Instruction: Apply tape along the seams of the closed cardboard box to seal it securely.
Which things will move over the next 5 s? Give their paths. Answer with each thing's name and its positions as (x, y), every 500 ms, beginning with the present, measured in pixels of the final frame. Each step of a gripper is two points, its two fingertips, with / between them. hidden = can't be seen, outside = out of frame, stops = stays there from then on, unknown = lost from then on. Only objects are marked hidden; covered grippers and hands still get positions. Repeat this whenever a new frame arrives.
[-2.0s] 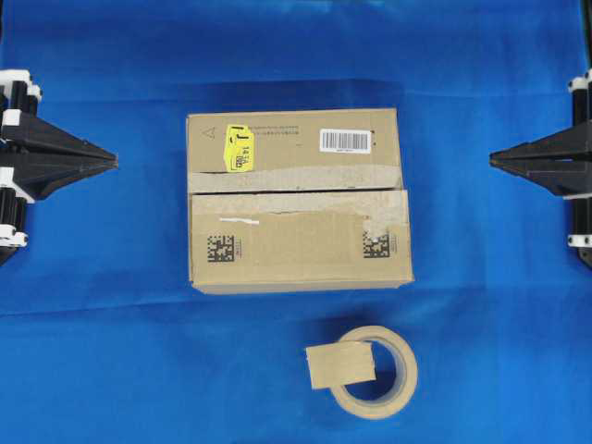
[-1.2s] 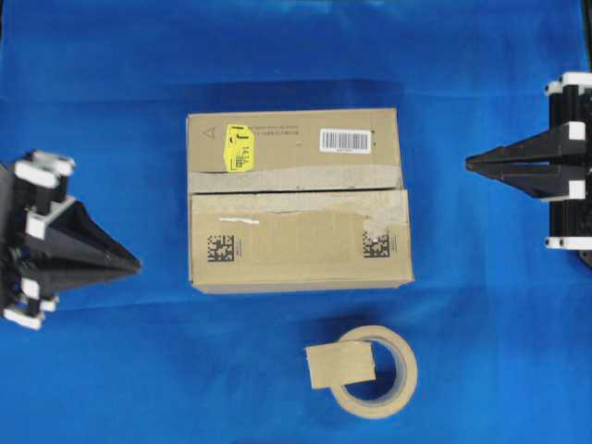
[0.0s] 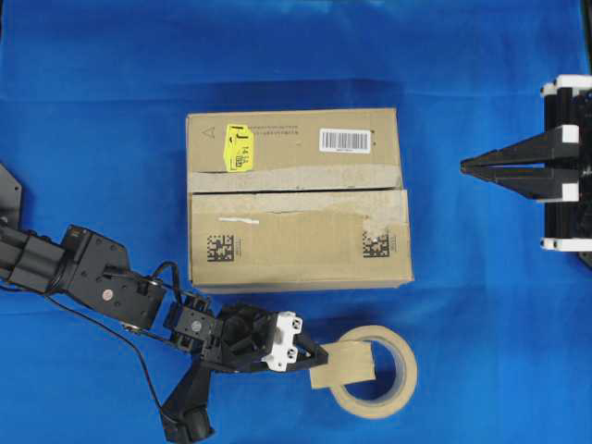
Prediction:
piece of tan tape: (341, 364) (345, 367) (323, 353) (318, 277) (321, 209) (313, 191) (306, 191) stops
robot's left gripper: (339, 374)/(313, 374) (325, 375)/(322, 375) (321, 374)/(318, 374) (307, 292)/(306, 293) (332, 188)/(330, 190) (316, 186)/(314, 188) (306, 185)/(303, 187) (305, 183)/(302, 185) stops
robot's right gripper: (479, 175)/(478, 165) (477, 176)/(477, 167) (474, 178)/(473, 169) (471, 182)/(470, 173) (464, 186)/(463, 177) (460, 188)/(460, 179) (441, 187)/(441, 178) (358, 175)/(361, 149) (308, 193)/(313, 155) (308, 208)/(312, 172) (309, 208)/(313, 174)

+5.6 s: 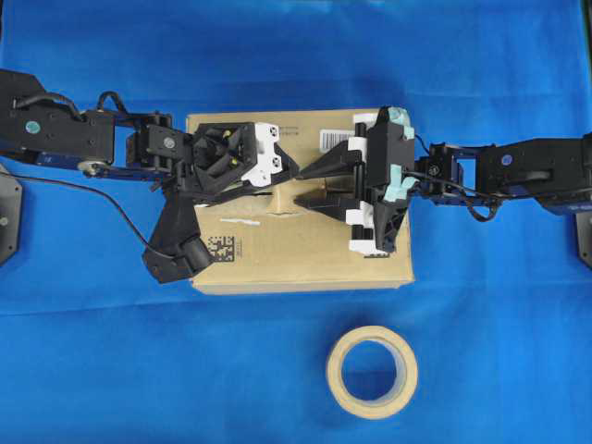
robot's left gripper: (316, 180)/(285, 191) (305, 180)/(269, 190) (297, 176)/(260, 186) (316, 174)/(297, 208) (301, 163)/(299, 189) (304, 190)/(303, 208) (302, 191)/(302, 197) (307, 182)/(307, 188) (277, 185)/(277, 190) (280, 191)/(280, 197) (306, 207)/(306, 213)
robot's right gripper: (310, 208)/(314, 174) (310, 208)/(314, 174) (312, 208)/(316, 174) (312, 208)/(316, 174) (311, 208)/(315, 174) (311, 208)/(315, 174) (311, 197)/(313, 180) (311, 192)/(312, 184) (325, 188)/(326, 180) (340, 178)/(342, 170) (310, 192)/(311, 184)

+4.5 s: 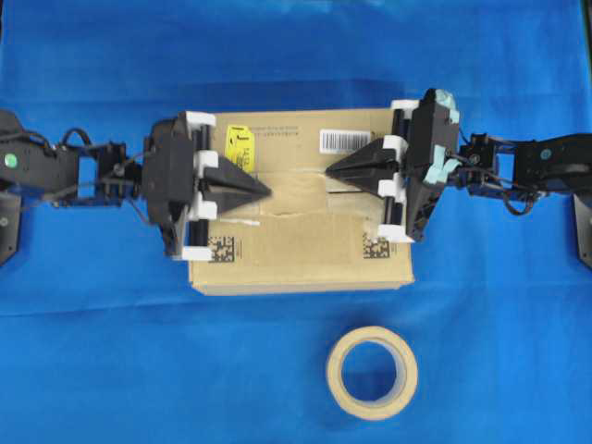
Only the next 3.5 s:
robot's left gripper: (281, 191)/(281, 197) (306, 207)/(306, 213) (291, 209)/(291, 214) (273, 212)/(272, 218) (251, 207)/(250, 214) (134, 175)/(133, 182) (104, 191)/(104, 197) (105, 192)/(104, 199)
robot's right gripper: (340, 177)/(341, 170) (309, 192)/(310, 184) (311, 206)/(311, 199) (330, 221)/(331, 214) (367, 214)/(367, 206) (483, 194)/(482, 184) (510, 192)/(510, 184) (506, 193)/(506, 185)

